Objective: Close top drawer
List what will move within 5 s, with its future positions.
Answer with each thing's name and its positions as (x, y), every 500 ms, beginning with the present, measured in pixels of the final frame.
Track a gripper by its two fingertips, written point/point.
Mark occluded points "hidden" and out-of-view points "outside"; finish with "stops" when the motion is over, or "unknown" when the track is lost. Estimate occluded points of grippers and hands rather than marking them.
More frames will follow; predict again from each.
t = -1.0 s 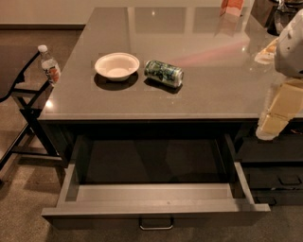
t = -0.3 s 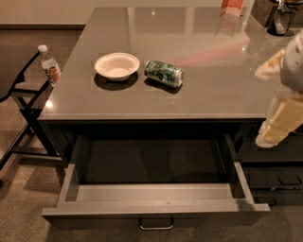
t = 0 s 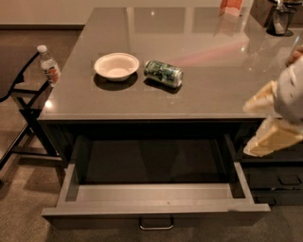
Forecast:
gray drawer with metal handle: (156, 182) (156, 182) (156, 182) (156, 182) (156, 182) (156, 182) (156, 182) (156, 182) (156, 182) (156, 179) (155, 169)
robot gripper with yellow fingers: (244, 109)/(246, 152) (232, 151)/(232, 162) (231, 156)/(232, 163) (229, 180)/(230, 186) (224, 212)/(225, 218) (214, 231)/(215, 237) (201, 227)/(202, 233) (199, 222)/(200, 228) (198, 220)/(199, 226) (198, 215)/(201, 230) (200, 198)/(207, 240)

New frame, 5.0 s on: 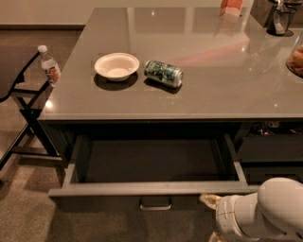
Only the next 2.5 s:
gray drawer with metal handle: (155, 169) (155, 155) (154, 147) (155, 141) stops
robot gripper with yellow fingers: (200, 198)/(207, 240) (193, 188)/(195, 220) (190, 172)/(191, 177) (191, 171)/(192, 176) (191, 164)/(194, 186) (190, 157)/(195, 196)

